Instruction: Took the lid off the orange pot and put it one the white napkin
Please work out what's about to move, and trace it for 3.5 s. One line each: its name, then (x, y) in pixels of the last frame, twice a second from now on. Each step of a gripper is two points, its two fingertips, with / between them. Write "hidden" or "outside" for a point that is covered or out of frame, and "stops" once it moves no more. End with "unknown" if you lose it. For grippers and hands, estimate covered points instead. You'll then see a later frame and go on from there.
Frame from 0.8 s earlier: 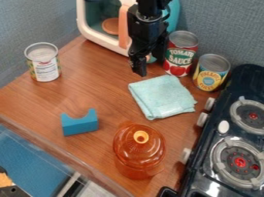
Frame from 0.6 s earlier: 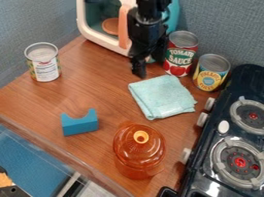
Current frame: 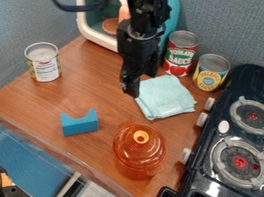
transparent orange lid: (139, 145) (139, 145) (139, 145) (143, 143) (145, 142) (143, 120) (159, 92) (158, 87)
transparent orange pot: (139, 151) (139, 151) (139, 151) (143, 149) (145, 148) (140, 145) stops
black robot gripper: (134, 97)/(153, 76) (130, 128)/(152, 105) (131, 144)/(153, 122) (137, 149)/(155, 131) (144, 143)/(155, 132) (142, 120)/(152, 109) (158, 91)/(167, 82) (158, 85)/(166, 77)

